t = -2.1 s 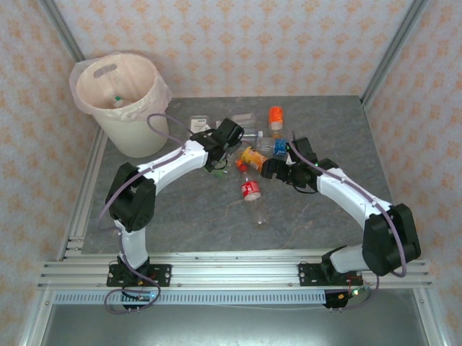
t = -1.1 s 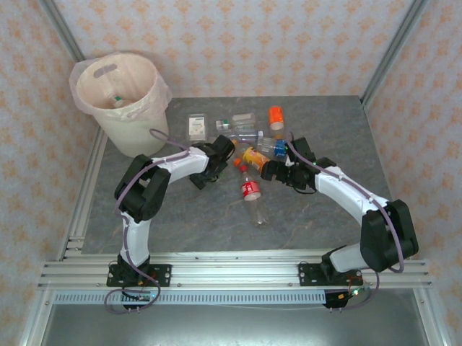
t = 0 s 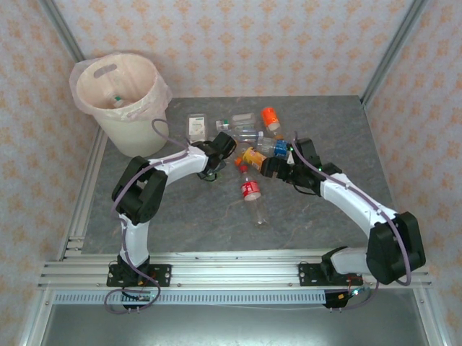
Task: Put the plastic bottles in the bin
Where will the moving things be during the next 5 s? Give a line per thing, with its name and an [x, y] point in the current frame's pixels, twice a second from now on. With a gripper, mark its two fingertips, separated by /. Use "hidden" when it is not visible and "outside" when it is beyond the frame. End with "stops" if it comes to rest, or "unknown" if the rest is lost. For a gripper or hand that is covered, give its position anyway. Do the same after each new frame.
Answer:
clear bottle with green label: [210, 169] [213, 165] [215, 136] [214, 104] [198, 74] hidden [123, 75] hidden hidden hidden hidden
robot's left gripper: [202, 170]/[212, 164] [204, 163]/[214, 159] [211, 145]/[222, 141] [213, 108]/[225, 104] [172, 63]/[184, 57] [129, 56]/[142, 52] [118, 64]/[131, 65] [125, 88]/[138, 88] [128, 86]/[146, 84] [133, 78]/[159, 74] [142, 70]/[172, 64]
robot's right gripper: [265, 168]/[287, 174] [264, 162]/[285, 164] [263, 157]/[284, 158] [263, 150]/[284, 151] [264, 148]/[285, 150] [265, 149]/[286, 151] [267, 149]/[289, 151] [267, 150]/[288, 154] [266, 149]/[287, 153] [264, 158]/[286, 161] [248, 188]/[271, 185]

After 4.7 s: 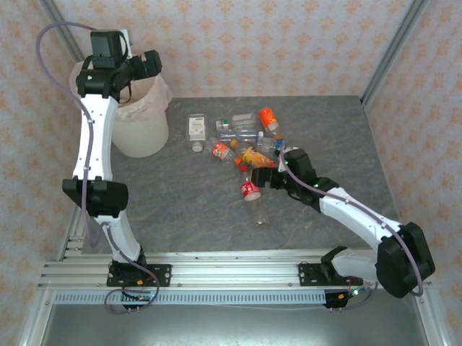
cola bottle with red label: [253, 196] [254, 195] [255, 195] [257, 192] [258, 171] [251, 151] [246, 141] [245, 137] [240, 134] [230, 131] [185, 90]
robot's left gripper: [125, 66]/[154, 60] [158, 83]/[187, 78] [158, 88]/[186, 81] [165, 90]/[192, 82] [195, 104]/[220, 99] [231, 139]/[252, 136] [242, 138]/[262, 135] [246, 137]/[258, 135] [239, 133]/[251, 131] [223, 125]/[237, 122] [180, 80]/[196, 75]
robot's right gripper: [255, 174]/[277, 173] [245, 193]/[268, 190] [251, 209]/[272, 204] [257, 212]/[271, 207] [257, 191]/[269, 187] [250, 172]/[261, 169] [244, 169]/[254, 165] [240, 168]/[255, 161] [238, 166]/[259, 157] [245, 162]/[268, 154] [249, 157]/[274, 151]

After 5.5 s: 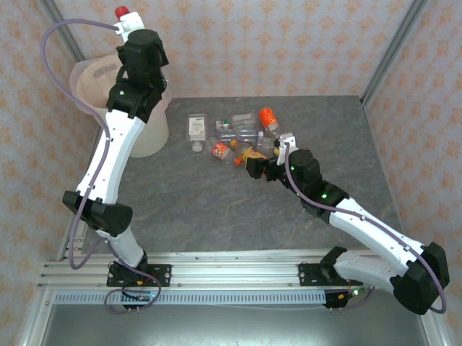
cola bottle with red label: [140, 49] [116, 50] hidden hidden [131, 92] stops
robot's left gripper: [127, 44]/[145, 37] [102, 47]/[119, 42] [122, 74]/[137, 71] [124, 73]/[145, 68] [126, 75]/[150, 68] [131, 71]/[158, 61] [171, 76]/[200, 66] [199, 120]/[223, 107] [212, 147]/[232, 133] [209, 159]/[224, 145] [209, 159]/[221, 149]
robot's right gripper: [250, 156]/[275, 150] [251, 155]/[276, 150] [252, 157]/[277, 153] [251, 159]/[276, 155] [251, 159]/[276, 155] [254, 159]/[278, 158] [264, 157]/[288, 160] [272, 157]/[296, 163] [274, 160]/[298, 166] stops

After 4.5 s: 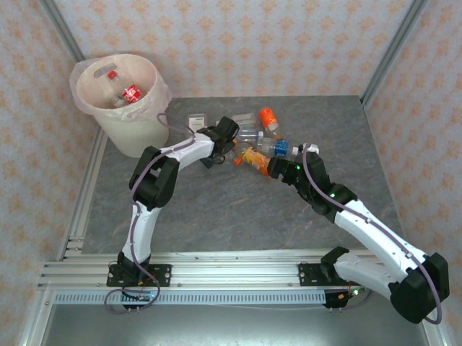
small clear bottle with orange cap: [223, 151] [221, 153] [222, 151] [227, 142] [224, 126] [199, 101] [160, 72] hidden [100, 70] [108, 93] [112, 100]
robot's left gripper: [209, 159]/[224, 145] [209, 159]/[221, 149] [213, 152]/[223, 145] [222, 137]/[233, 131] [224, 118]/[236, 114] [197, 93]/[211, 90] [151, 57]/[167, 54] [105, 56]/[121, 53] [86, 57]/[104, 55] [84, 65]/[109, 64] [82, 67]/[111, 64]
robot's right gripper: [274, 161]/[299, 168] [275, 163]/[299, 169] [273, 164]/[297, 171] [268, 161]/[291, 167] [257, 156]/[279, 155] [254, 157]/[275, 153] [251, 154]/[272, 150] [252, 156]/[273, 153] [251, 157]/[272, 154] [244, 153]/[265, 151] [243, 155]/[263, 153]

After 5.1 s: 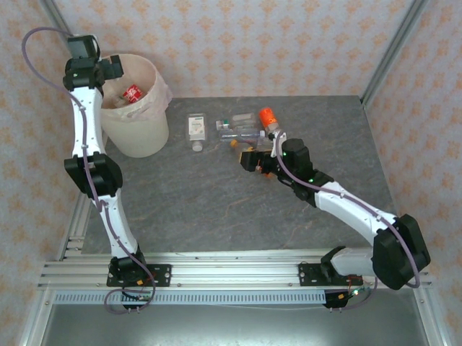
square clear bottle with white label: [197, 131] [197, 131] [197, 131] [197, 131] [197, 131] [197, 131] [197, 131] [198, 131] [199, 132] [204, 130] [206, 106]
robot's left gripper: [83, 68]/[112, 64] [110, 66]/[137, 56] [174, 72]/[203, 67] [219, 103]/[246, 106] [206, 125]/[230, 124] [187, 127]/[210, 123] [184, 129]/[206, 125] [187, 131]/[207, 128] [188, 130]/[206, 129] [194, 128]/[212, 128] [193, 98]/[214, 96]
robot's right gripper: [243, 154]/[263, 152] [249, 152]/[270, 151] [259, 152]/[282, 153] [263, 154]/[286, 156] stops

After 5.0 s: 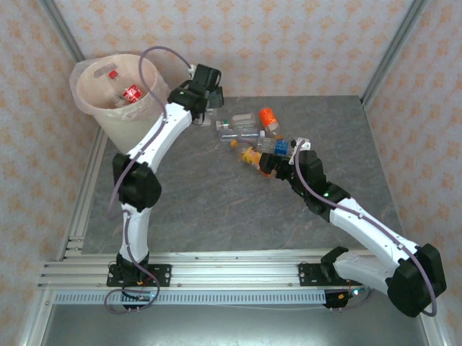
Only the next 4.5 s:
square clear bottle with white label: [206, 106] [174, 70] hidden hidden [137, 86] [137, 88] hidden hidden hidden hidden
robot's left gripper: [193, 97]/[214, 95] [156, 65]/[180, 58] [115, 58]/[138, 47] [111, 68]/[131, 56] [118, 70]/[140, 52] [127, 71]/[147, 52] [134, 73]/[154, 54] [136, 74]/[156, 56] [131, 77]/[150, 57] [147, 68]/[166, 49]

